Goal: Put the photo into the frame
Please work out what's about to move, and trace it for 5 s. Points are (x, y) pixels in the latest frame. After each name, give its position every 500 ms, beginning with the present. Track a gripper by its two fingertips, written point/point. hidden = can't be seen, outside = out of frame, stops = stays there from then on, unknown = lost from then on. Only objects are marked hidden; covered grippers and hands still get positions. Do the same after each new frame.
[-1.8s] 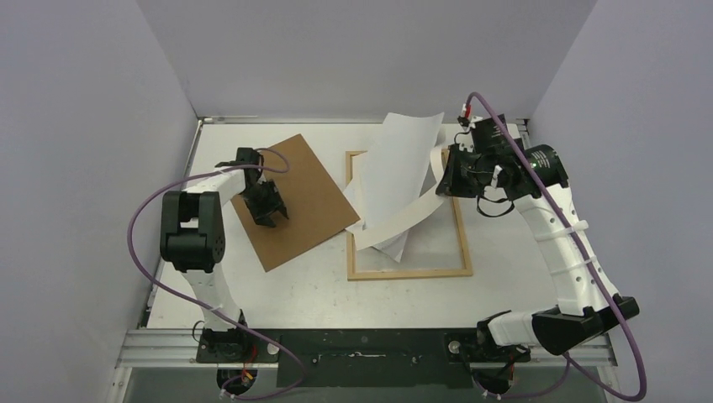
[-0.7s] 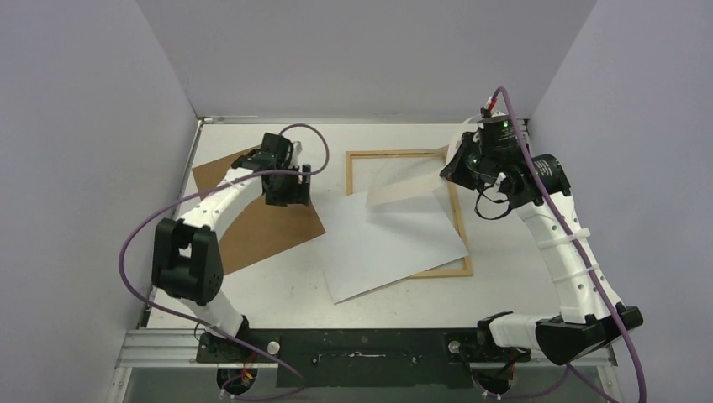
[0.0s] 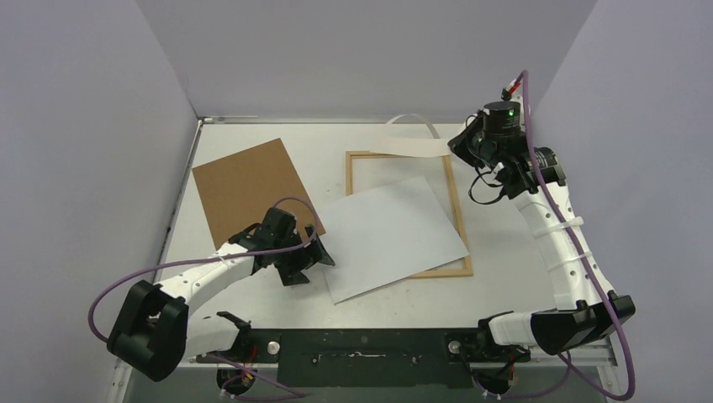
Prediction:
brown backing board: (255, 203) (255, 203) (255, 203) (255, 203) (255, 203) (255, 203) (255, 203) (252, 201) (247, 200) (239, 201) (235, 204)
cat photo with white back: (389, 235) (389, 231) (390, 228) (390, 228) (390, 228) (389, 227) (385, 224) (379, 213) (367, 197) (325, 178) (284, 171)
white mat border: (419, 139) (417, 139) (416, 139) (420, 141) (436, 135) stops
robot's left gripper: (311, 280)/(333, 263) (335, 284)/(356, 269) (333, 283)/(351, 270) (331, 262)/(356, 271) (350, 275)/(368, 297) (354, 269)/(365, 284) (352, 277)/(353, 278) (346, 270)/(346, 270) (309, 226)/(309, 226) (261, 214)/(261, 214) (235, 218)/(235, 218)
robot's right gripper: (452, 142)/(452, 142) (448, 144)/(448, 144) (450, 145)/(450, 145) (452, 151)/(452, 151) (473, 148)/(473, 148) (474, 152)/(474, 152) (474, 152)/(474, 152) (475, 152)/(475, 152) (477, 148)/(477, 148) stops

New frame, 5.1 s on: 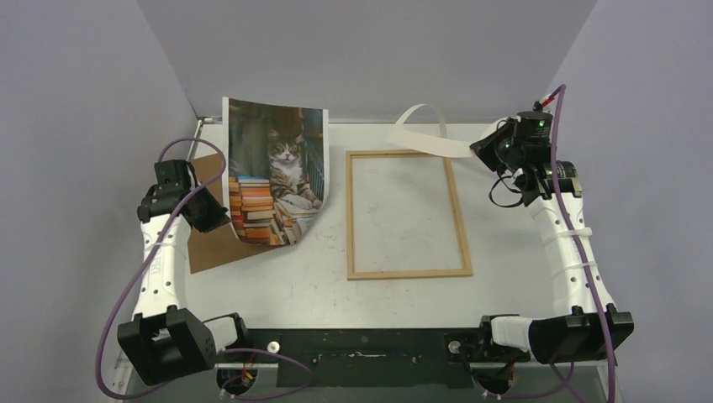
cat photo with white back: (275, 170) (252, 199) stops
white mat border: (437, 132) (426, 123) (399, 97) (363, 94) (371, 164) (384, 204) (402, 207) (407, 207) (405, 210) stops
robot's left gripper: (228, 219)/(228, 219) (218, 232)/(219, 231) (201, 245)/(221, 229) (204, 230)/(225, 213) (218, 228)/(239, 212) (234, 223)/(255, 209) (246, 223)/(267, 210) (255, 223)/(277, 212) (261, 227)/(283, 216) (264, 226)/(286, 216) (267, 226)/(289, 217)
robot's right gripper: (475, 146)/(475, 146) (467, 133)/(467, 133) (441, 107)/(441, 107) (396, 80)/(396, 80) (410, 192)/(410, 192) (433, 231)/(433, 231) (450, 232)/(450, 232) (453, 241)/(453, 241) (449, 246)/(449, 246) (447, 240)/(447, 240) (451, 243)/(457, 245)

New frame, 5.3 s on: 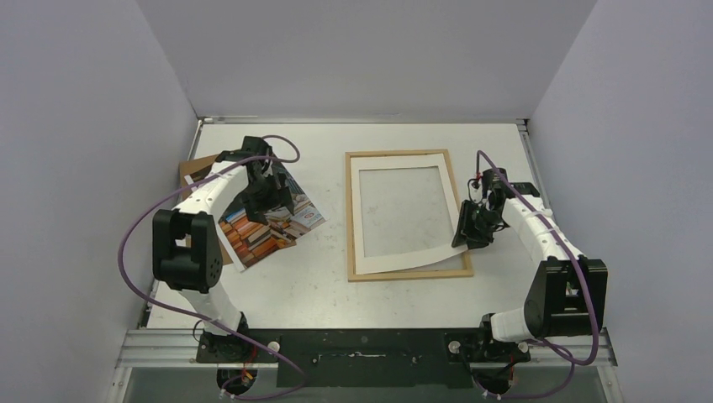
robot's left gripper: (270, 223)/(293, 214) (277, 218)/(299, 210) (291, 219)/(313, 212) (296, 220)/(318, 214) (296, 223)/(318, 216) (300, 222)/(322, 216) (328, 231)/(350, 225) (330, 238)/(350, 234) (326, 229)/(350, 225) (259, 202)/(281, 188) (231, 240)/(248, 224)
robot's right gripper: (455, 245)/(461, 247) (449, 239)/(462, 244) (451, 243)/(472, 250) (446, 256)/(465, 264) (444, 252)/(457, 259) (451, 242)/(472, 250) (443, 238)/(465, 245) (442, 241)/(452, 244) (440, 229)/(459, 234) (380, 189)/(399, 192) (299, 206)/(314, 207)

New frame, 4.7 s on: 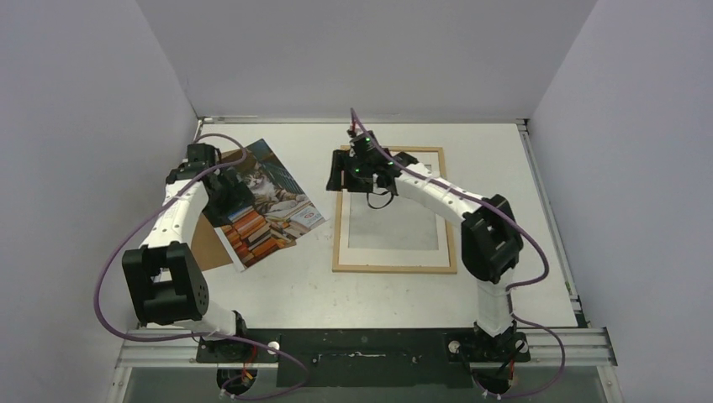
cat photo with white back: (255, 204) (255, 204) (255, 204) (252, 203) (245, 201) (240, 201) (241, 202) (242, 203) (243, 203) (251, 200) (270, 199)
robot's left gripper: (233, 221)/(253, 205) (241, 247)/(255, 235) (241, 259)/(253, 248) (241, 259)/(253, 248) (242, 259)/(253, 249) (242, 259)/(253, 249) (242, 259)/(253, 249) (242, 259)/(253, 249) (242, 259)/(253, 249) (234, 239)/(248, 226) (229, 212)/(252, 191)
robot's right gripper: (328, 188)/(345, 189) (301, 213)/(317, 213) (305, 207)/(321, 207) (304, 215)/(321, 215) (286, 209)/(304, 214) (274, 201)/(288, 211) (270, 208)/(283, 221) (278, 202)/(290, 213) (288, 210)/(291, 212) (295, 210)/(295, 210) (303, 191)/(303, 191)

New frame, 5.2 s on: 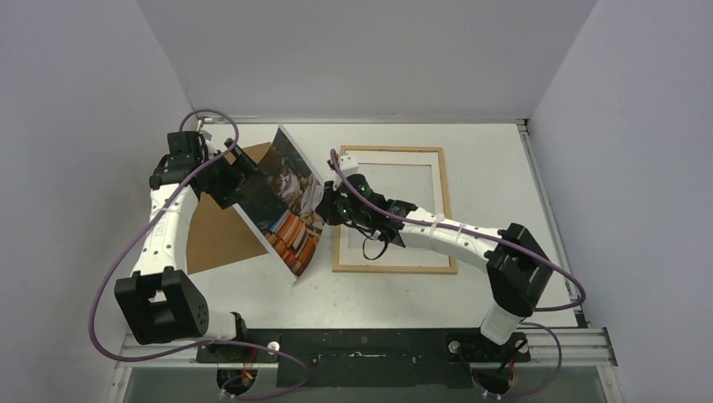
cat photo with white back: (281, 201) (283, 215) (284, 229) (286, 242) (285, 243) (315, 221) (345, 198) (376, 176) (377, 190) (376, 206) (380, 207)
robot's left gripper: (248, 194)/(265, 172) (268, 183)/(287, 160) (277, 192)/(291, 177) (286, 190)/(287, 189) (282, 187)/(282, 187) (277, 139)/(277, 139) (318, 113)/(318, 113) (358, 134)/(358, 134) (339, 156)/(339, 156) (339, 178)/(339, 178) (346, 185)/(346, 185)
robot's right gripper: (317, 209)/(317, 209) (331, 236)/(331, 236) (333, 241)/(333, 241) (332, 242)/(332, 242) (320, 256)/(343, 232) (361, 182)/(390, 178) (442, 169)/(465, 185) (475, 185)/(494, 201) (469, 193)/(488, 208) (453, 204)/(472, 218) (450, 215)/(467, 227)

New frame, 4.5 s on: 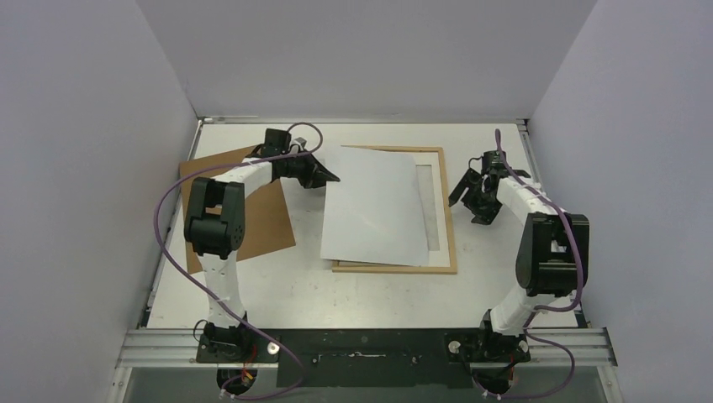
cat photo with white back: (375, 207) (381, 207) (386, 208) (390, 208) stops
robot's left gripper: (339, 180)/(339, 179) (346, 186)/(346, 185) (353, 187)/(353, 187) (353, 186)/(353, 185) (355, 192)/(356, 191) (359, 192)/(361, 190) (357, 192)/(362, 188) (347, 194)/(361, 184) (323, 184)/(338, 175) (261, 190)/(274, 181) (241, 217)/(249, 211)
robot's right gripper: (452, 205)/(472, 219) (450, 215)/(467, 227) (449, 216)/(466, 227) (449, 216)/(466, 227) (449, 216)/(466, 227) (449, 216)/(466, 227) (449, 216)/(466, 227) (449, 216)/(466, 227) (451, 212)/(469, 224) (411, 184)/(434, 193) (323, 194)/(344, 199)

